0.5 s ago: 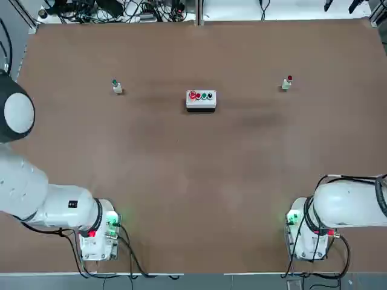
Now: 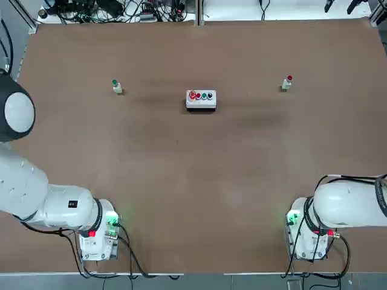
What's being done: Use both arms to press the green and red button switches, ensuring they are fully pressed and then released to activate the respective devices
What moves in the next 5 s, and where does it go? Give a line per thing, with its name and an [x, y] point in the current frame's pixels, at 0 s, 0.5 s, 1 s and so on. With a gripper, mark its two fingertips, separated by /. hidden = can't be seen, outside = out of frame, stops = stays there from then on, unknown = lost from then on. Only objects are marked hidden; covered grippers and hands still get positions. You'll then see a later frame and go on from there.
left gripper: outside outside outside [106, 62]/[109, 62] [111, 72]/[113, 72] [113, 77]/[115, 77] [114, 79]/[116, 79] [115, 82]/[116, 82] stops
right gripper: [326, 12]/[348, 14] [317, 27]/[332, 28] [309, 41]/[315, 42] [300, 55]/[302, 55] [295, 63]/[297, 63] [293, 67]/[295, 67] [292, 69]/[294, 69] [291, 72]/[292, 72] [290, 74]/[292, 74] stops

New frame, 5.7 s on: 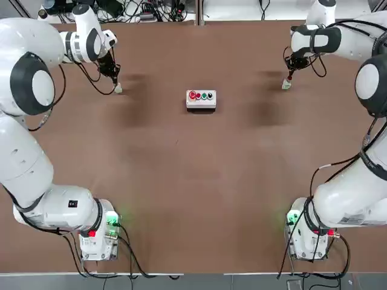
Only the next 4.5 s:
left gripper: [115, 84]/[117, 84] [115, 84]/[117, 84] [114, 81]/[115, 81] [109, 69]/[111, 68] [94, 44]/[104, 43] [82, 25]/[99, 25] outside outside outside outside
right gripper: [290, 76]/[291, 76] [290, 76]/[291, 76] [290, 74]/[292, 74] [291, 71]/[293, 71] [290, 61]/[303, 61] [296, 49]/[313, 50] [304, 42]/[317, 43] [306, 38]/[321, 39] [309, 33]/[330, 34] [313, 30]/[333, 31]

